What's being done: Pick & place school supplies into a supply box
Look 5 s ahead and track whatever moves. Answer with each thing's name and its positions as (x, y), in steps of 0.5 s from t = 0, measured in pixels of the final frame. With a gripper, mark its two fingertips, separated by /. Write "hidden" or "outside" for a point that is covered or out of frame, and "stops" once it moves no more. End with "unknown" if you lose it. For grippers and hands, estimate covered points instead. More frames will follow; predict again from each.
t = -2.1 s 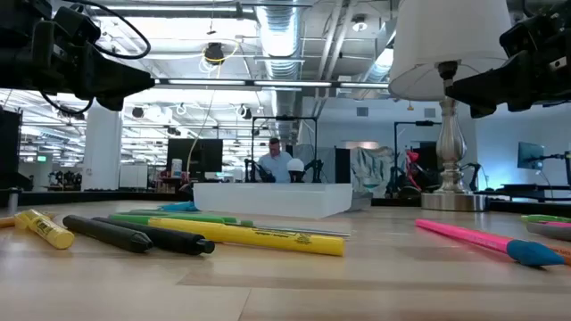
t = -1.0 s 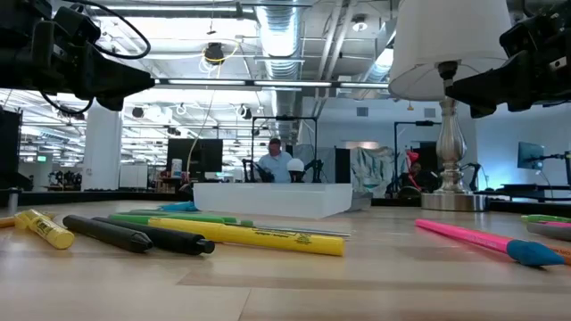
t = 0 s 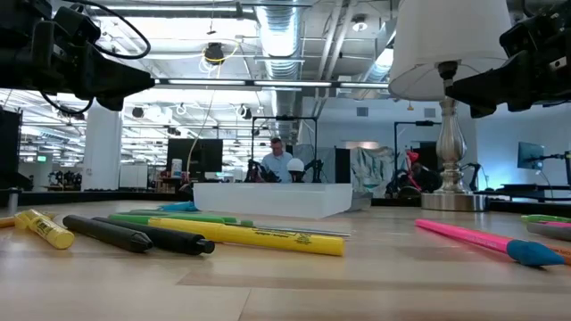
robot's left gripper: (153, 85)/(150, 81) (153, 85)/(150, 81) (153, 85)/(150, 81) (153, 84)/(150, 81) (153, 84)/(150, 81) (153, 85)/(150, 81) (151, 82)/(147, 76) (155, 87)/(153, 83) (153, 87)/(150, 83) (154, 97)/(150, 93) (131, 5)/(122, 1)
robot's right gripper: (453, 89)/(446, 93) (453, 89)/(446, 93) (453, 89)/(446, 93) (453, 89)/(446, 93) (453, 89)/(446, 93) (453, 89)/(446, 93) (451, 70)/(444, 75) (451, 53)/(445, 59) (450, 70)/(444, 73) (444, 88)/(439, 91) (452, 68)/(445, 72)

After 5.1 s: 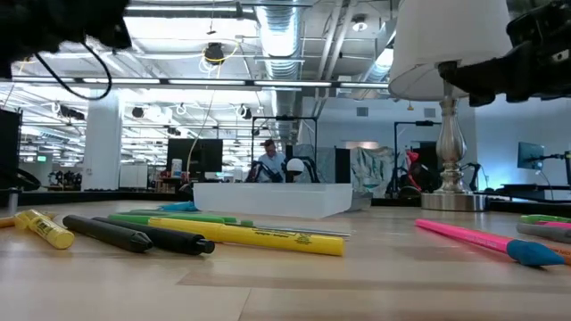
robot's left gripper: outside outside (164, 33)/(152, 32) (115, 147)/(100, 152) (113, 145)/(100, 148) (123, 142)/(112, 144) (139, 121)/(128, 127) (143, 119)/(133, 123) (112, 158)/(95, 160) (66, 200)/(44, 203) (60, 202)/(37, 204)
robot's right gripper: (454, 76)/(447, 80) (453, 78)/(446, 81) (453, 74)/(446, 77) (454, 61)/(447, 64) (453, 61)/(446, 64) (453, 62)/(446, 66) (451, 64)/(445, 65) (447, 70)/(441, 71) stops

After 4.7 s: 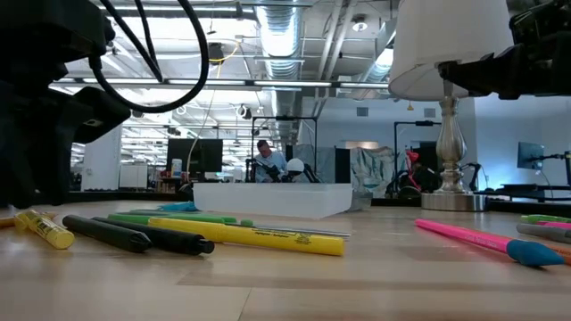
yellow highlighter: (44, 228) (44, 228) (39, 229) (47, 231) (49, 228) (49, 224) (58, 197) (184, 130) (235, 145) (266, 153) hidden
black pen: (107, 233) (107, 233) (107, 233) (109, 233) (113, 232) (118, 231) stops
black pen: (154, 235) (154, 235) (154, 235) (154, 235) (160, 234) (166, 233) (171, 232) stops
robot's left gripper: (60, 202)/(38, 204) (63, 201)/(40, 204) (60, 205)/(36, 209) (53, 244)/(28, 253) (31, 265)/(8, 271) (32, 259)/(29, 260) (77, 189)/(76, 189) (215, 130)/(215, 130) (278, 144)/(278, 144) (278, 154)/(276, 156) (278, 152)/(276, 156)
robot's right gripper: (447, 73)/(441, 74) (447, 73)/(441, 74) (454, 72)/(447, 77) (474, 57)/(463, 63) stops

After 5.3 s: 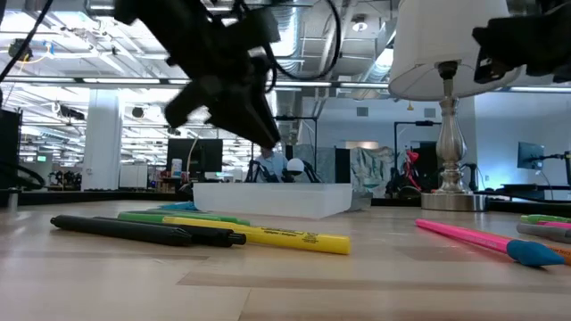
robot's left gripper: (277, 140)/(273, 145) (251, 53)/(245, 58) outside outside outside outside outside outside outside outside (162, 7)/(150, 12)
robot's right gripper: (489, 25)/(476, 31) outside outside (394, 83)/(387, 92) (496, 163)/(492, 166) (556, 181)/(558, 181) outside outside outside outside outside

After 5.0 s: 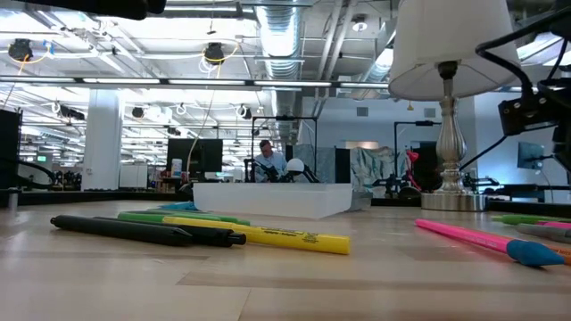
lime green pen: (546, 221) (538, 216) (499, 188) (406, 141) (316, 132) (282, 177) (260, 210) stops
robot's left gripper: (162, 7)/(150, 12) (161, 7)/(149, 12) (160, 13)/(148, 18) (160, 13)/(148, 18) (159, 22)/(147, 29) (181, 59)/(173, 67) (191, 95)/(186, 102) (179, 153)/(180, 157) (179, 170)/(180, 174) (186, 179)/(188, 182) (181, 183)/(183, 186)
robot's right gripper: outside outside (511, 193)/(511, 193) (386, 129)/(386, 129) (304, 140)/(305, 140) (286, 154)/(288, 156) (284, 143)/(288, 147) (325, 93)/(326, 94) (394, 58)/(392, 57) (434, 14)/(431, 15) (435, 14)/(432, 15)

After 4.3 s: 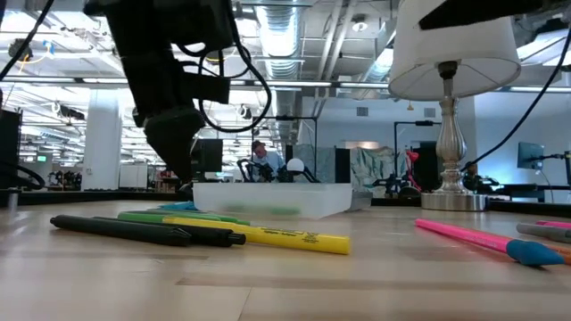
blue pen: (177, 207) (177, 207) (177, 207) (166, 207) (148, 207) (133, 207) (131, 206) (130, 206) (126, 206) (121, 206) (141, 194)
robot's left gripper: (185, 178)/(187, 181) (185, 180)/(187, 183) (162, 191)/(160, 194) (188, 193)/(190, 196) (164, 208)/(165, 212) (141, 186)/(136, 190) (132, 198)/(122, 205) (137, 212)/(127, 218) (120, 220)/(116, 223) (114, 220)/(110, 223) (110, 205)/(106, 206)
robot's right gripper: (424, 24)/(421, 25) (436, 12)/(433, 13) (435, 14)/(432, 15) (435, 14)/(432, 15) (435, 14)/(432, 16) (436, 15)/(433, 16) (437, 18)/(433, 19) (437, 20)/(434, 21) (423, 40)/(420, 40) (420, 46)/(417, 46) (420, 46)/(417, 46)

